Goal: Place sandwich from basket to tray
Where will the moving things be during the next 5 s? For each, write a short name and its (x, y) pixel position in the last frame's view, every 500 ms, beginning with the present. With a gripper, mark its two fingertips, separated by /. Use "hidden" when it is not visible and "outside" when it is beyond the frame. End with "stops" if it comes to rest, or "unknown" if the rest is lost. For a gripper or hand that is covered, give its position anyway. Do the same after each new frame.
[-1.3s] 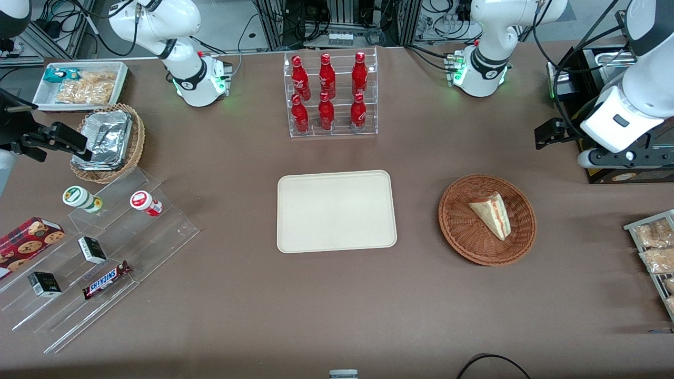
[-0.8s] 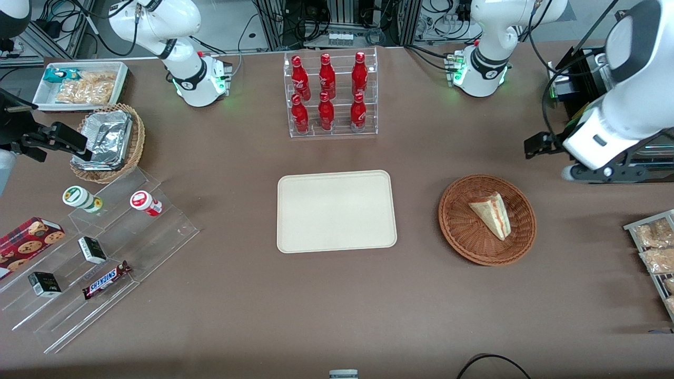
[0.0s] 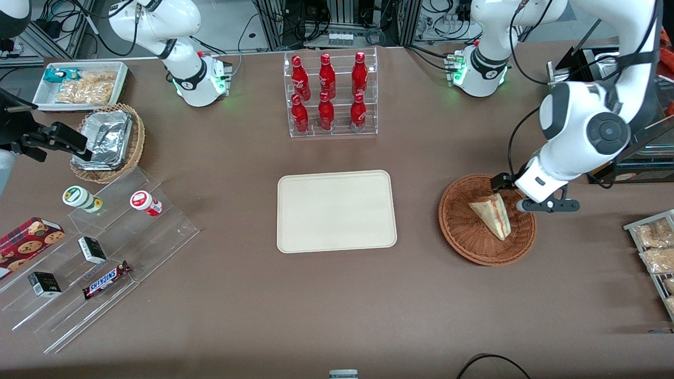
triangular sandwich: (491, 215) (491, 215) (491, 215) (491, 215) (487, 214) (463, 214) (415, 214) (373, 213) (348, 210) (338, 209) (335, 211)
gripper: (496, 191)/(528, 191) (491, 204)/(517, 192) (490, 211)/(508, 191) (483, 217)/(500, 199) (487, 210)/(495, 203) (465, 203)/(470, 202) (412, 203)/(417, 202) (363, 200)/(368, 199) (342, 201)/(346, 199) (336, 199)/(340, 197) (324, 203)/(342, 198)

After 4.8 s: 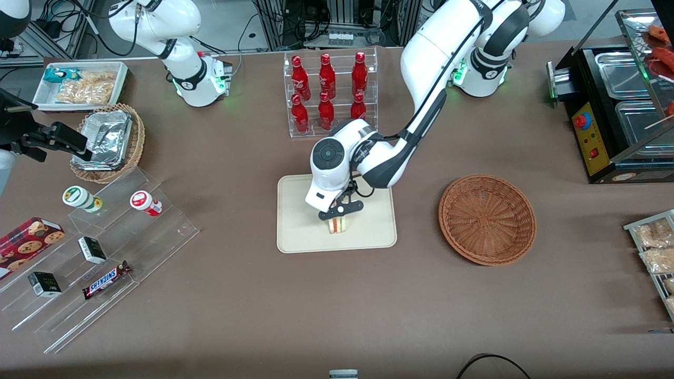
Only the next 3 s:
gripper: (330, 201)/(340, 198) (315, 202)/(344, 194) (352, 203)/(381, 191) (384, 214)/(413, 199) (423, 207)/(454, 195) (453, 191)/(487, 180) (501, 154)/(540, 150)

